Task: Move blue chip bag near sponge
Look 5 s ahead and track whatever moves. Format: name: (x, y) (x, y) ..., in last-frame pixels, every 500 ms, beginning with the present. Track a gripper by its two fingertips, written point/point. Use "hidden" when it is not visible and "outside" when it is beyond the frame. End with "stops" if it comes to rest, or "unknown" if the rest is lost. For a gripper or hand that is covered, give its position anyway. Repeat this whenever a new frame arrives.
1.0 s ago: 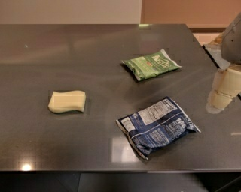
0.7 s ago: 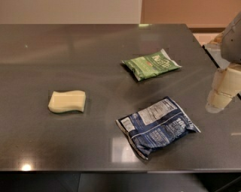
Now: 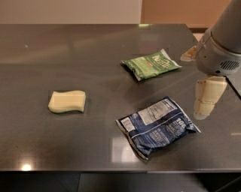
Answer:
blue chip bag: (157, 127) (157, 127) (157, 127) (156, 127) (155, 127) (150, 125) (138, 118) (126, 110) (112, 107) (102, 103) (101, 107)
robot gripper: (199, 118)/(181, 59) (195, 133)/(170, 74) (191, 147)/(159, 89) (183, 143)/(157, 96) (175, 139)/(154, 103) (165, 133)/(150, 106) (152, 122)/(140, 101) (139, 111)/(130, 97) (124, 105)/(117, 93) (114, 102)/(108, 90) (110, 103)/(105, 89)

